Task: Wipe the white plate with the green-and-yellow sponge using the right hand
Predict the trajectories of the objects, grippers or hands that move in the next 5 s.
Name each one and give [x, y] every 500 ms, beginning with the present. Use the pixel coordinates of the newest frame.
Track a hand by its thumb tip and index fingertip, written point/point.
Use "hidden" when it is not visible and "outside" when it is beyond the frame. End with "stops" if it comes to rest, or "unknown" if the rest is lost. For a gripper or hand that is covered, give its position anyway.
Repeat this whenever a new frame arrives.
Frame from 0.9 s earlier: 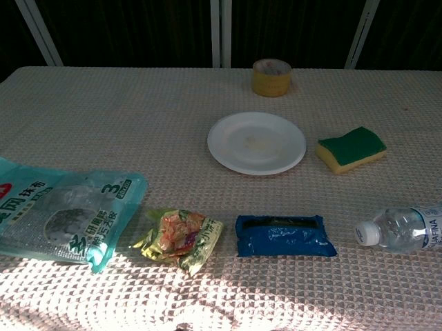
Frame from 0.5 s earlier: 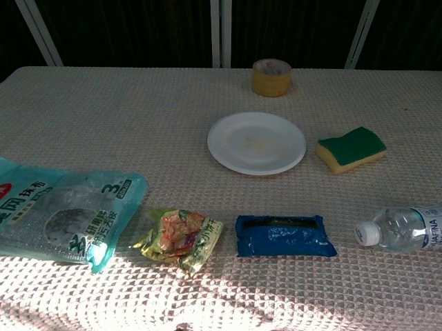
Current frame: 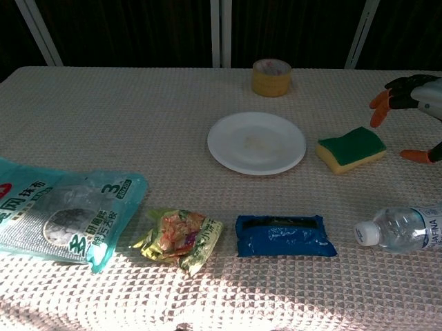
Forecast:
green-and-yellow sponge: [351, 150] [351, 150] [350, 149] [363, 124] [299, 126] [262, 134] [271, 117] [269, 140] [271, 135] [264, 126] [272, 136]
right robot hand: [401, 154]/[373, 126] [381, 159]/[347, 118] [365, 161]/[338, 132] [376, 129]/[355, 117] [310, 124]/[291, 117] [272, 130]/[255, 123] [282, 114]/[266, 107] [281, 139]/[262, 130] [282, 132]/[265, 126] [276, 122]/[260, 116] [284, 133]/[267, 128]

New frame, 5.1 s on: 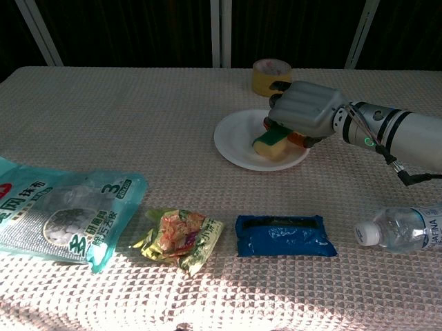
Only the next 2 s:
green-and-yellow sponge: [275, 139] [260, 122] [270, 129] [257, 111] [314, 103]
right robot hand: [287, 136]/[269, 132] [272, 118]/[256, 114] [282, 123]/[265, 120] [268, 109]/[253, 103] [325, 106]/[308, 98]

